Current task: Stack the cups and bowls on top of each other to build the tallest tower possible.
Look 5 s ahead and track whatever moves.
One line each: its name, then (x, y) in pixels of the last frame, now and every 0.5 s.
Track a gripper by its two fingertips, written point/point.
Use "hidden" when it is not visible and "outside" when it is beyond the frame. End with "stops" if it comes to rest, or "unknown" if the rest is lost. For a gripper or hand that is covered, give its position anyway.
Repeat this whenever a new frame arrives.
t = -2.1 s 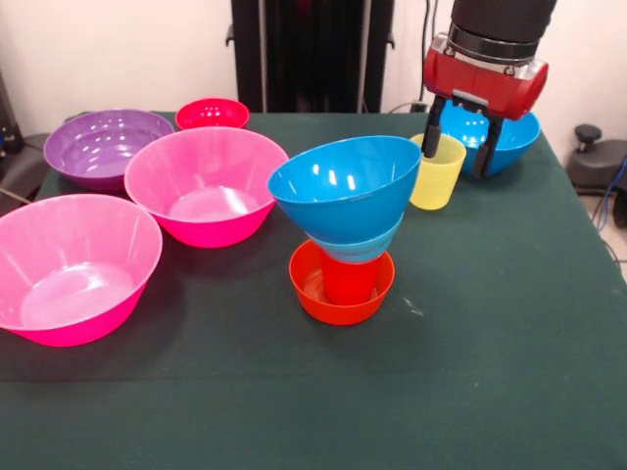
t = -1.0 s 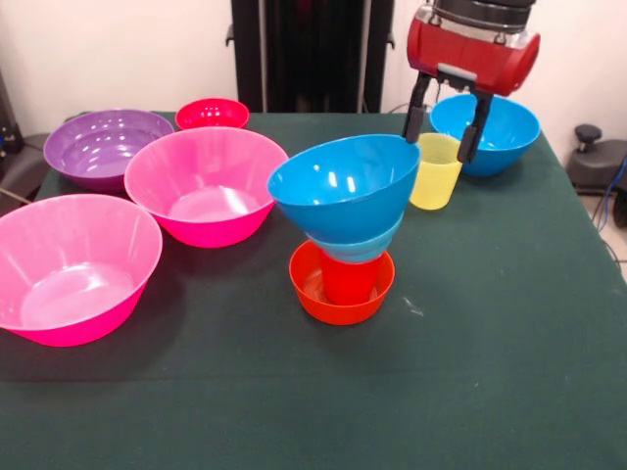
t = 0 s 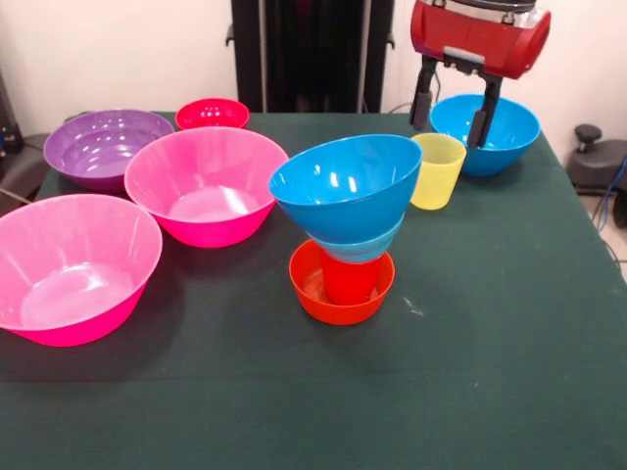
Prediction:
gripper: (467, 146)/(425, 132) (460, 103)/(416, 90) (344, 45)/(292, 33) (209, 89)/(145, 73) (213, 252)/(151, 234) (238, 351)/(178, 330) (245, 297)/(184, 276) (233, 259)/(165, 237) (215, 325)/(149, 306) (198, 316)/(141, 299) (188, 314)/(131, 296)

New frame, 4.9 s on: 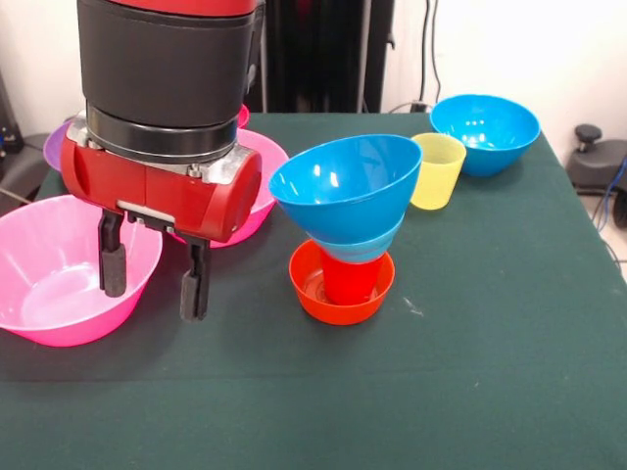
gripper: (190, 314)/(132, 296) (199, 312)/(145, 295) (190, 285)/(143, 269) (139, 272)/(95, 256) (148, 307)/(103, 292) (171, 320)/(126, 306) (170, 322)/(125, 308) (165, 320)/(121, 306) (186, 298)/(145, 285) (205, 282)/(167, 271) (194, 291)/(156, 280)

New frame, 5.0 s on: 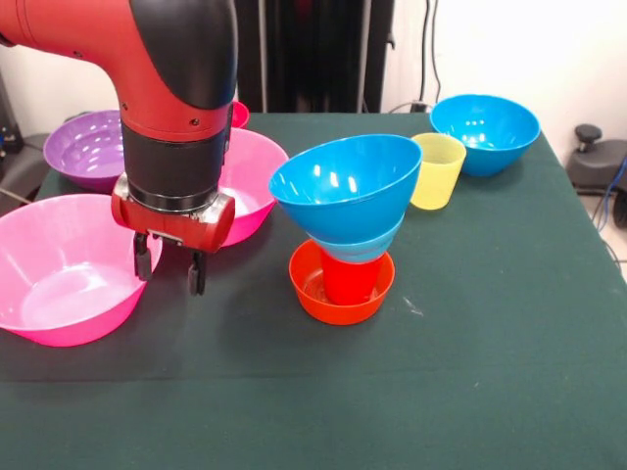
large pink bowl: (71, 269) (69, 266) (67, 264) (58, 263) (59, 264) (59, 264) (59, 264) (60, 264) (61, 262) (44, 265) (55, 231)
gripper: (194, 291)/(156, 280) (195, 300)/(158, 289) (192, 302)/(155, 291) (177, 297)/(140, 285) (166, 292)/(128, 279) (143, 278)/(106, 266) (153, 284)/(118, 272) (159, 298)/(127, 286) (156, 303)/(135, 296) (111, 287)/(111, 287) (123, 251)/(123, 251)

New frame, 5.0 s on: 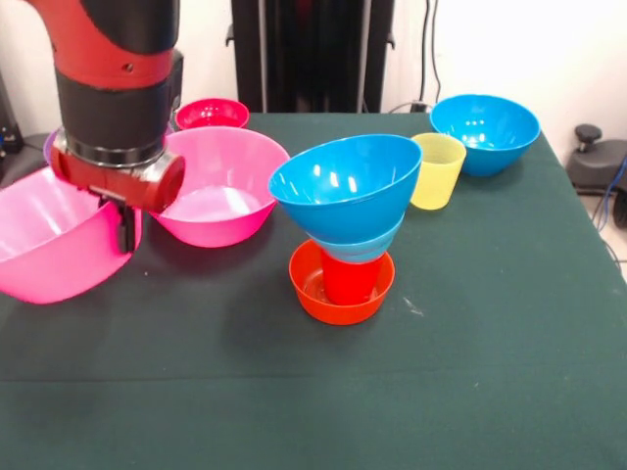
large pink bowl: (55, 231) (67, 192) (94, 155) (130, 132) (208, 115) (282, 106) (314, 96) (330, 91) (327, 108) (324, 116) (321, 115)
gripper: (123, 251)/(123, 251) (150, 214)/(150, 214) (194, 175)/(194, 175) (249, 146)/(249, 146) (321, 132)/(321, 132) (393, 123)/(393, 123) (425, 116)/(425, 116) (427, 113)/(427, 113) (418, 132)/(418, 132) (407, 140)/(407, 140) (409, 138)/(409, 138)

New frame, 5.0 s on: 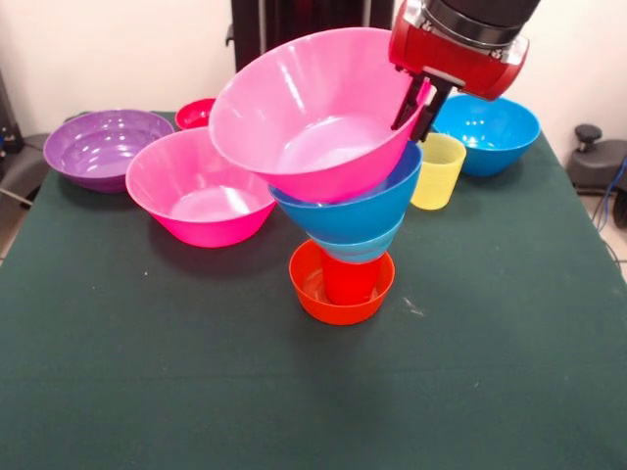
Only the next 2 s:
large pink bowl: (321, 115) (334, 115) (338, 115) (340, 122) (339, 131)
gripper: (410, 138)/(410, 138) (422, 138)/(422, 138) (426, 138)/(426, 138) (428, 145)/(428, 145) (426, 157)/(426, 157)

